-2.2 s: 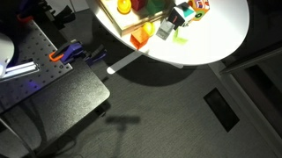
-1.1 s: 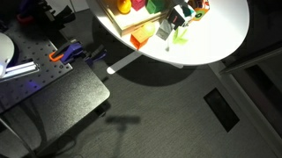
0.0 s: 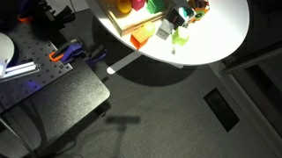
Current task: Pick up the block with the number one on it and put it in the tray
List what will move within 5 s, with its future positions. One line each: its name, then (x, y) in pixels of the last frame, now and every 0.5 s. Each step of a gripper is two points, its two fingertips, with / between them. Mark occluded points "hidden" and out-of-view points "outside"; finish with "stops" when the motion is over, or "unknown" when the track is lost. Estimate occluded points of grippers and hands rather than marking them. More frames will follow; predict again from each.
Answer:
black and white number one block: (182, 16) (182, 16) (181, 16) (182, 16) (184, 15) (185, 14) (189, 9) (187, 3) (174, 0) (158, 0) (147, 1)
robot gripper: outside outside (201, 6)/(180, 0) (200, 8)/(181, 1) (198, 10)/(181, 3) (196, 12)/(182, 4) (199, 8)/(184, 1) (197, 2)/(182, 0) outside outside outside

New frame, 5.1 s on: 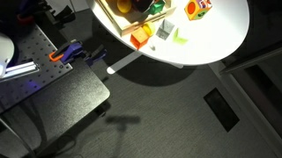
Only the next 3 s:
black and white number one block: (145, 1) (140, 8) stops

